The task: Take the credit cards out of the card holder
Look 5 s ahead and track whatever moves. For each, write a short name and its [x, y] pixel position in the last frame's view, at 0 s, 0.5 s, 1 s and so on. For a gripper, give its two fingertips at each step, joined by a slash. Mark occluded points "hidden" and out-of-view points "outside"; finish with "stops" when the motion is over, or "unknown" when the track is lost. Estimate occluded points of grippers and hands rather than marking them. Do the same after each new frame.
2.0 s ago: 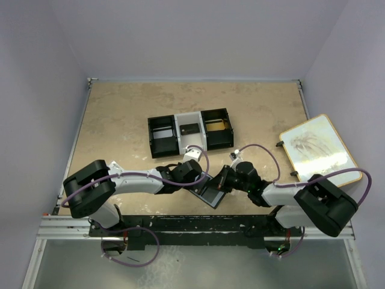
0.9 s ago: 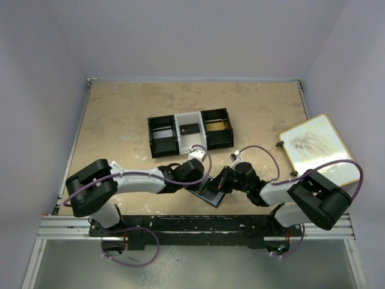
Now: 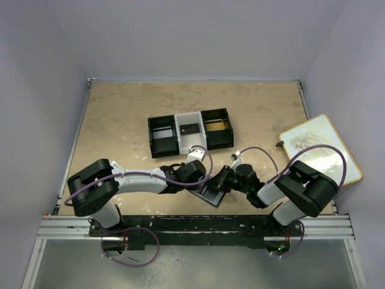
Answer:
black credit card: [201, 184] [202, 184] [203, 184] [204, 185] [205, 185] [206, 185] [206, 185] [206, 184] [207, 184] stops
dark grey credit card: [212, 194] [212, 192] [213, 191] [213, 191] [212, 191] [212, 191] [212, 191] [212, 191] [212, 188] stops
right gripper: [206, 184]/[209, 188] [211, 183]/[214, 187] [214, 183]/[217, 186] [213, 183]/[215, 186] [212, 183]/[215, 186] [211, 183]/[214, 187] [209, 183]/[212, 187] [208, 182]/[211, 187] [211, 181]/[213, 185] stops

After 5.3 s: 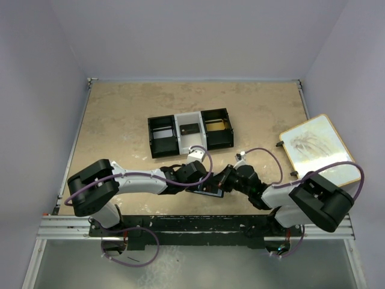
black credit card: [209, 182] [214, 178] [213, 169] [208, 156] [197, 137] [191, 129] stops
left gripper: [196, 188]/[202, 182] [194, 188]/[200, 182] [173, 161]/[181, 158] [150, 144]/[164, 143] [125, 139]/[150, 141] [111, 137]/[144, 137] [108, 137]/[144, 134] [111, 137]/[147, 135] [114, 136]/[149, 136] stops
right gripper: [212, 180]/[214, 183] [219, 174]/[221, 176] [217, 168]/[218, 170] [210, 156]/[212, 158] [199, 136]/[200, 139] [190, 128]/[192, 131] [186, 128]/[187, 131] [185, 128]/[186, 131] [184, 128]/[185, 132] [183, 128]/[185, 132] [189, 127]/[192, 132]

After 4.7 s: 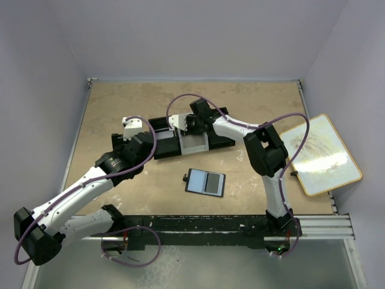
black folding card holder: [205, 183] [205, 183] [205, 183] [205, 183] [205, 183] [205, 183] [205, 183] [206, 184] [202, 185] [194, 187] [191, 187]
dark grey credit card: [212, 184] [212, 184] [212, 184] [212, 184] [212, 184] [212, 184] [212, 184] [212, 186] [208, 186] [201, 185] [198, 183]
left gripper: [114, 136]/[150, 136] [115, 136]/[150, 136] [109, 136]/[145, 134] [108, 137]/[144, 133] [117, 137]/[149, 137] [170, 162]/[187, 162] [203, 175]/[212, 171] [211, 173]/[221, 163] [210, 176]/[220, 164] [197, 181]/[206, 169] [187, 184]/[195, 175]
right gripper: [183, 128]/[185, 132] [193, 127]/[196, 132] [205, 143]/[211, 151] [213, 159]/[220, 167] [215, 165]/[223, 173] [216, 180]/[224, 186] [215, 192]/[224, 193] [213, 200]/[224, 191] [212, 200]/[222, 195] [209, 192]/[218, 195] [207, 188]/[216, 192]

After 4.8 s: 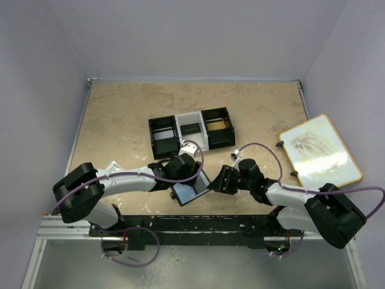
black folding card holder: [191, 187] [192, 187] [192, 184] [196, 183] stops
left gripper: [189, 182]/[198, 173] [184, 185]/[192, 177] [184, 190]/[190, 180] [193, 198]/[195, 185] [197, 202]/[198, 188] [182, 188]/[184, 179] [185, 186]/[189, 178] [188, 184]/[193, 177] [186, 184]/[190, 177] stops
right gripper: [207, 187]/[215, 191] [207, 190]/[216, 193] [199, 178]/[208, 181] [194, 168]/[203, 170] [196, 167]/[206, 170] [194, 180]/[202, 184] [196, 181]/[203, 185] [197, 181]/[203, 185] stops

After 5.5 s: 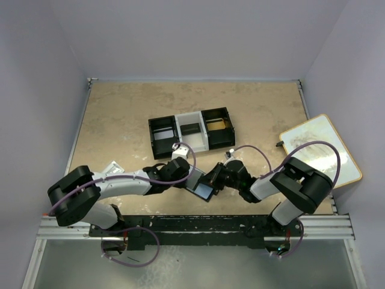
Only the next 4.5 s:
dark grey credit card: [194, 179] [194, 182] [194, 184] [196, 185] [198, 185] [199, 184] stops
left gripper: [183, 185]/[188, 179] [184, 186]/[189, 180] [188, 186]/[194, 180] [187, 186]/[192, 180] [186, 187]/[190, 180] [184, 187]/[189, 180] [186, 186]/[191, 180] [193, 186]/[198, 180] [192, 188]/[197, 182] [191, 188]/[197, 182]
right gripper: [199, 179]/[202, 182] [200, 180]/[203, 183] [201, 182]/[204, 185] [203, 183]/[206, 186] [204, 183]/[208, 187] stops

